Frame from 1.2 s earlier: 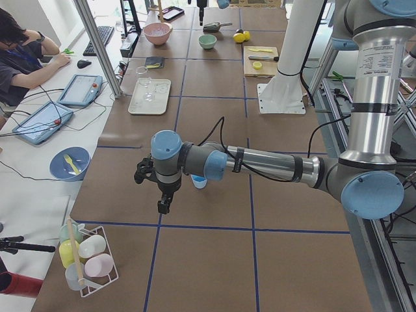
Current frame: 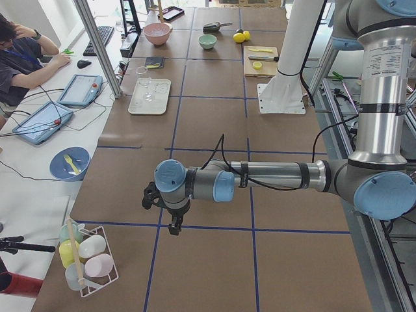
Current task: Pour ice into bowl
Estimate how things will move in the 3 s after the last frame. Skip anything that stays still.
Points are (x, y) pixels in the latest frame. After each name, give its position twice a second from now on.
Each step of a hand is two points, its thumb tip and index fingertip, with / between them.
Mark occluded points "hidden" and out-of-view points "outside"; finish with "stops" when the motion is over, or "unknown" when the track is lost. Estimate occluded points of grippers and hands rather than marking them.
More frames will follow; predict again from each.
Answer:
hand on the left: (16, 36)/(11, 25) (17, 36)/(11, 25) (17, 36)/(12, 26) (17, 35)/(11, 26) (17, 35)/(11, 27) (18, 38)/(12, 31) (18, 41)/(13, 34)

